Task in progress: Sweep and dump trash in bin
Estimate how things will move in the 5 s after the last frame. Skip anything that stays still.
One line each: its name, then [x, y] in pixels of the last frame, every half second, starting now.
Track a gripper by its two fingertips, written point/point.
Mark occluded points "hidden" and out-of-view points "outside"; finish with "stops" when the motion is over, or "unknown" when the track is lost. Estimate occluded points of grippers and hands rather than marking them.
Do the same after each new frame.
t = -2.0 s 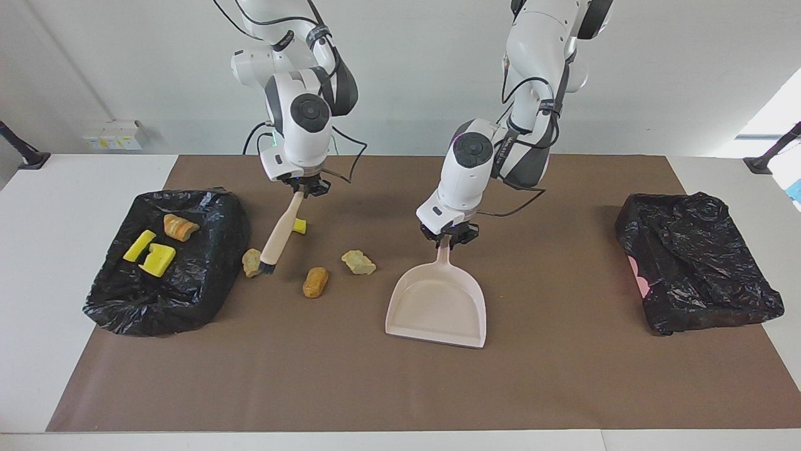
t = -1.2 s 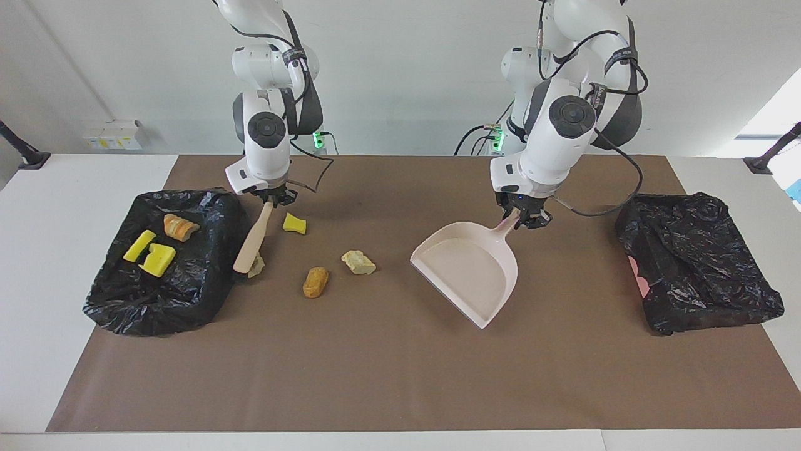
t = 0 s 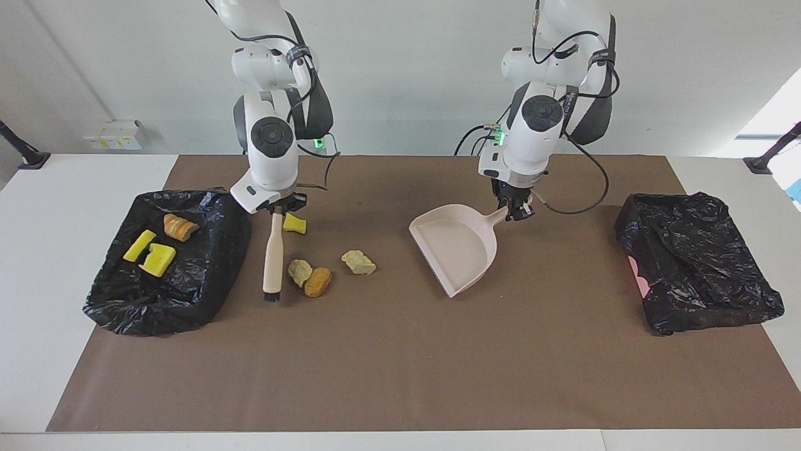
beige hand brush: [273, 257] [291, 264] [330, 263] [377, 252] [408, 233] [372, 230] [328, 224] [292, 206] [284, 194] [308, 210] [363, 231]
pale pink dustpan: [457, 247] [454, 246] [453, 249] [441, 247] stops
yellow sponge piece: [294, 224] [294, 224] [294, 224] [294, 224] [294, 224] [294, 224] [294, 224] [294, 224] [295, 225] [319, 233] [380, 251]
golden bread roll: [318, 282] [322, 283] [356, 283] [405, 273] [450, 262] stops
small croissant: [299, 271] [305, 272] [343, 267] [388, 257] [429, 244] stops
small croissant: [358, 262] [358, 262] [362, 261] [398, 247] [431, 231] stops
robot's left gripper: [502, 211]/[509, 220] [503, 214]/[509, 222] [499, 216]/[506, 224] [485, 213]/[491, 221] stops
robot's right gripper: [272, 213]/[282, 214] [282, 223]/[291, 222] [317, 224]/[326, 222] [353, 219]/[361, 216] [407, 193]/[416, 189] [381, 181]/[390, 179] [324, 186]/[333, 187] [305, 164]/[313, 167] [297, 155]/[305, 158] [312, 181]/[319, 184] [360, 194]/[368, 195]

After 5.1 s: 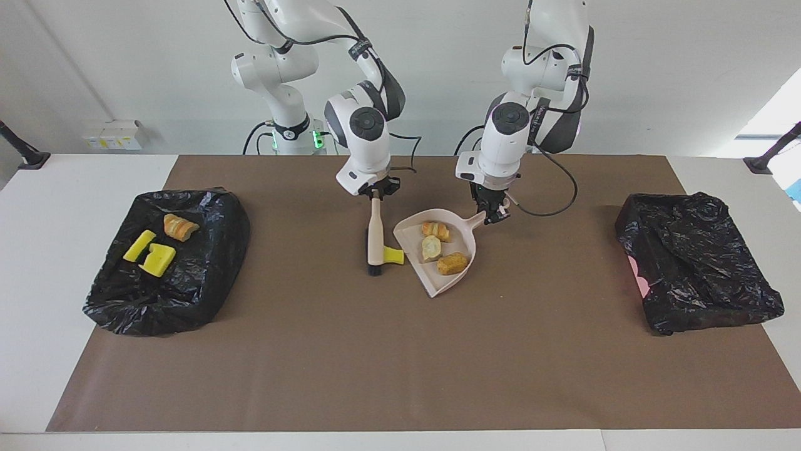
beige hand brush: [376, 236] [415, 233] [397, 233] [397, 215] [427, 190] [439, 186] [445, 188] stops
pale pink dustpan: [438, 251] [438, 251] [454, 260] [494, 273] [568, 270] [649, 252] [730, 234] [752, 221] [759, 206] [767, 209] [756, 225]
yellow sponge piece: [393, 256] [444, 245] [449, 263] [490, 280] [563, 279] [642, 262] [720, 245] [737, 237] [705, 240] [697, 241] [696, 241]
golden bread roll: [453, 263] [453, 262] [469, 281] [517, 293] [597, 288] [679, 269] [761, 249] [770, 241] [742, 262] [736, 268] [736, 268]
small croissant: [431, 248] [448, 237] [463, 250] [499, 262] [568, 259] [645, 242] [722, 225] [748, 218] [728, 230] [720, 238] [722, 248]
small croissant: [436, 231] [436, 231] [443, 243] [475, 259] [538, 257] [613, 241] [688, 226] [715, 215] [703, 210] [681, 225] [681, 225]
robot's left gripper: [481, 216]/[488, 223] [481, 215]/[488, 223] [484, 217]/[493, 224] [511, 225]/[523, 230] [576, 212]/[589, 215] [641, 191]/[655, 194] [723, 176]/[738, 178] [775, 161]/[792, 163] outside outside outside
robot's right gripper: [370, 198]/[379, 198] [399, 197]/[408, 195] [380, 197]/[389, 195] [386, 179]/[395, 178] [420, 155]/[428, 155] [431, 160]/[439, 160] [428, 161]/[452, 160] [415, 167]/[448, 168] [365, 187]/[402, 185] [282, 203]/[323, 202] [213, 200]/[257, 202]

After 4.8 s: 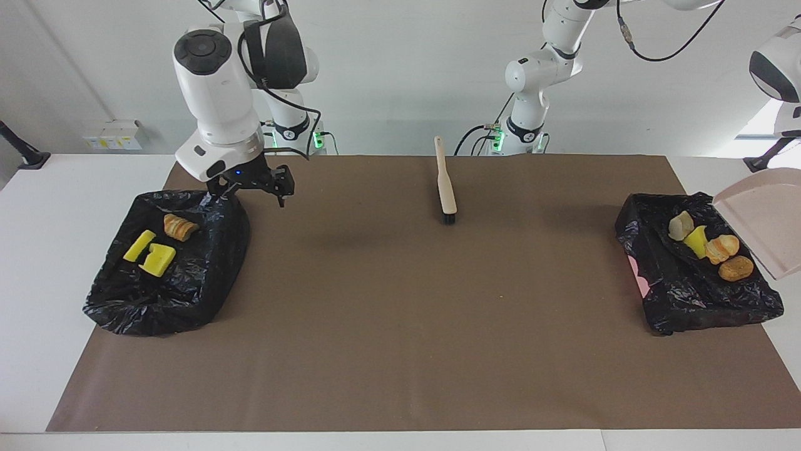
pale pink dustpan: [772, 218] [727, 237] [670, 260] [612, 278] [526, 283] [463, 308] [439, 311] [425, 301] stops
robot's left gripper: outside outside [714, 198]/[731, 205] [611, 213]/[627, 216] [512, 214]/[526, 216] [453, 250]/[465, 251] [435, 257]/[446, 258] [417, 247]/[429, 248] [414, 245]/[441, 245] [450, 242]/[485, 240] [505, 231]/[540, 229]
robot's right gripper: [235, 204]/[280, 204] [172, 187]/[219, 191] [155, 158]/[204, 161] [156, 152]/[205, 155] [168, 153]/[214, 155] stops

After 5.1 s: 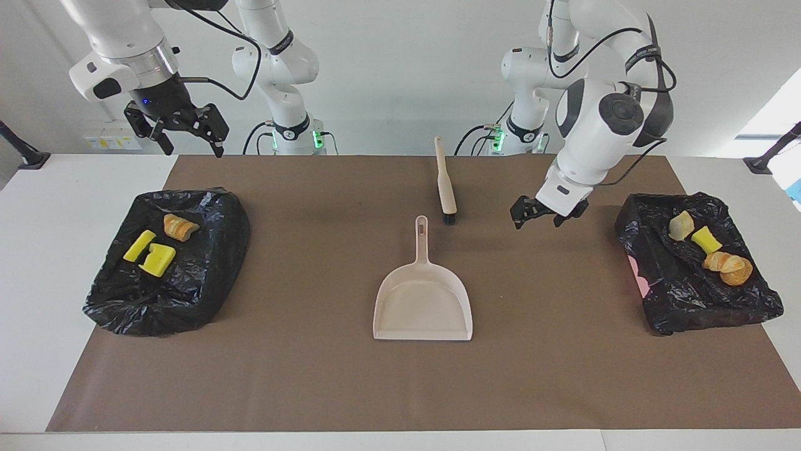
robot's left gripper: [519, 227]/[555, 225] [564, 216]/[603, 213] [598, 201]/[638, 199] [619, 178]/[662, 177] [629, 159]/[674, 161] [625, 156]/[670, 155] [631, 150]/[675, 149] [645, 145]/[689, 144] [637, 147]/[682, 147] stops

